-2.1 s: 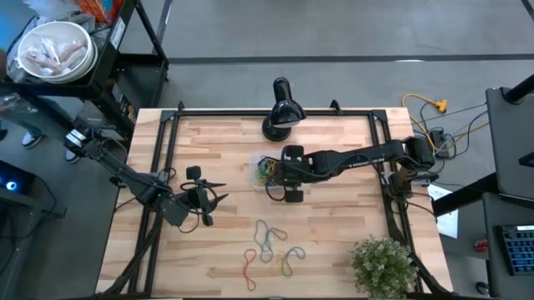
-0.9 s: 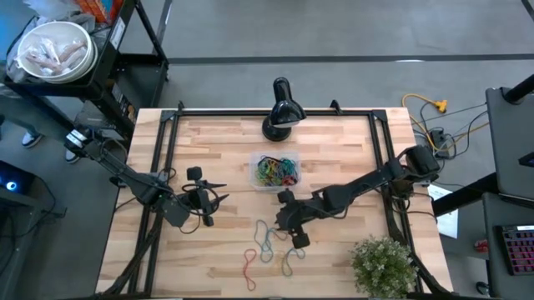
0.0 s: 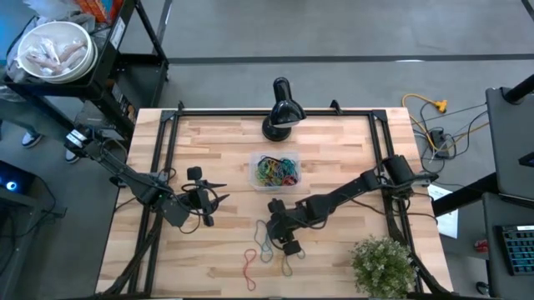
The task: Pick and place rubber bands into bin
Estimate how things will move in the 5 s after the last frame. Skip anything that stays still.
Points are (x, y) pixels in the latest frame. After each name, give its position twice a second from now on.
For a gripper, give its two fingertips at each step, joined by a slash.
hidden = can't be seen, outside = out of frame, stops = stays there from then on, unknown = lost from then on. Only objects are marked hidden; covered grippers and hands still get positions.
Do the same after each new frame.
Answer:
teal rubber band: (272, 239) (272, 239) (271, 239) (271, 239) (270, 235) (270, 215) (270, 179) (269, 171) stops
robot's left gripper: (226, 185)/(228, 193) (226, 185)/(228, 193) (226, 185)/(228, 193) (226, 185)/(228, 193) (226, 185)/(228, 193) (226, 185)/(228, 193) (226, 185)/(228, 193) (226, 185)/(228, 193) (226, 185)/(228, 193) (231, 196)/(232, 204) (254, 218)/(252, 226)
robot's right gripper: (272, 238)/(270, 231) (271, 236)/(269, 229) (270, 236)/(268, 230) (270, 234)/(270, 234) (268, 232)/(268, 232) (269, 206)/(269, 206) (273, 174)/(273, 174) (277, 163)/(277, 163) (276, 166)/(277, 162) (275, 183)/(275, 177) (282, 203)/(281, 199)

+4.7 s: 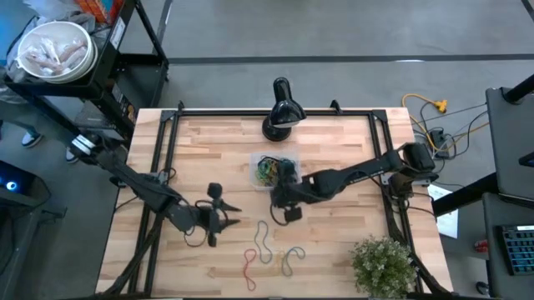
grey-blue rubber band: (264, 242) (264, 242) (264, 242) (264, 242) (264, 242) (264, 242) (264, 242) (264, 242) (264, 242) (263, 239) (264, 221)
robot's left gripper: (241, 210)/(240, 218) (259, 224)/(256, 232) (262, 223)/(259, 230) (265, 220)/(263, 227) (264, 219)/(262, 226) (263, 218)/(261, 225) (263, 219)/(262, 226) (262, 220)/(261, 226) (261, 223)/(261, 223) (260, 219)/(260, 219) (262, 209)/(262, 209)
robot's right gripper: (276, 194)/(276, 188) (288, 208)/(287, 204) (296, 219)/(296, 215) (303, 220)/(303, 216) stops

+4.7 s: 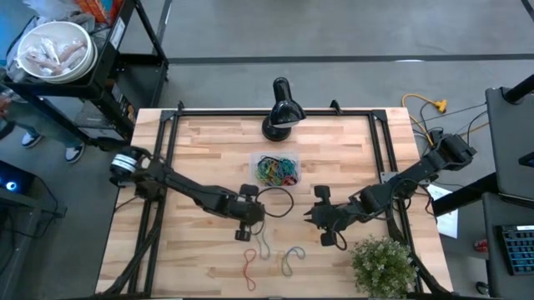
grey-blue rubber band: (262, 238) (266, 212) (269, 186) (272, 170) stops
robot's left gripper: (260, 216)/(260, 216) (263, 205)/(263, 205) (267, 181)/(267, 181) (268, 159)/(268, 159) (270, 166)/(270, 166) (270, 165)/(270, 168) (270, 168)/(270, 177) (260, 211)/(256, 219) (255, 238)/(251, 247) (257, 247)/(253, 255) (256, 248)/(252, 256)

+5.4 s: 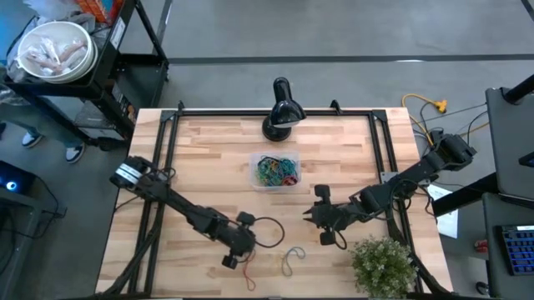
red rubber band: (249, 269) (249, 259) (249, 257) (249, 251) (249, 237) (255, 223) (258, 202) (263, 181) (269, 168) stops
robot's left gripper: (252, 243)/(250, 248) (249, 229)/(249, 233) (249, 229)/(249, 231) (250, 228)/(250, 228) (253, 218)/(253, 218) (257, 210)/(257, 210) (261, 197)/(261, 197) (263, 167)/(263, 167) (268, 153)/(268, 153) (268, 154)/(268, 154) (267, 157)/(267, 164)

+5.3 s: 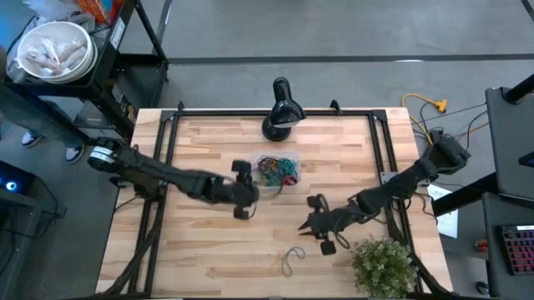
green rubber band: (291, 259) (291, 259) (291, 259) (291, 259) (290, 258) (288, 250) (284, 228) (282, 201) (279, 180) (277, 173) (276, 172)
robot's left gripper: (260, 181)/(260, 189) (255, 197)/(254, 206) (250, 197)/(249, 205) stops
robot's right gripper: (300, 233)/(299, 230) (291, 250)/(289, 246) (291, 256)/(287, 247) (290, 256)/(287, 248) (289, 252)/(289, 252) (289, 248)/(289, 248) (281, 229)/(281, 229) (276, 195)/(276, 195) (278, 171)/(278, 171) (279, 166)/(279, 165) (278, 175)/(278, 169)

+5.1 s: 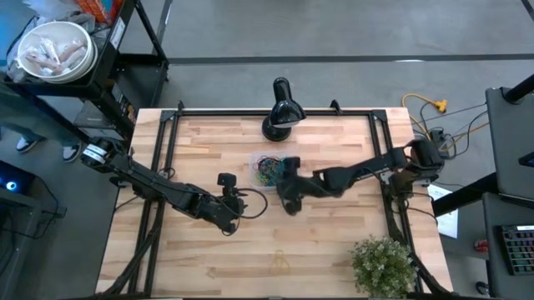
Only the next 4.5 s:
yellow rubber band: (279, 263) (279, 263) (279, 263) (279, 263) (279, 261) (278, 251) (276, 241) (274, 227) (273, 202) (271, 176)
robot's right gripper: (277, 183)/(277, 176) (277, 238)/(275, 232) (278, 251)/(276, 246) (279, 254)/(278, 251) (281, 251)/(280, 248) (281, 248)/(281, 248) (278, 240)/(278, 240) (273, 220)/(273, 220) (274, 191)/(274, 191) (275, 161)/(275, 161)

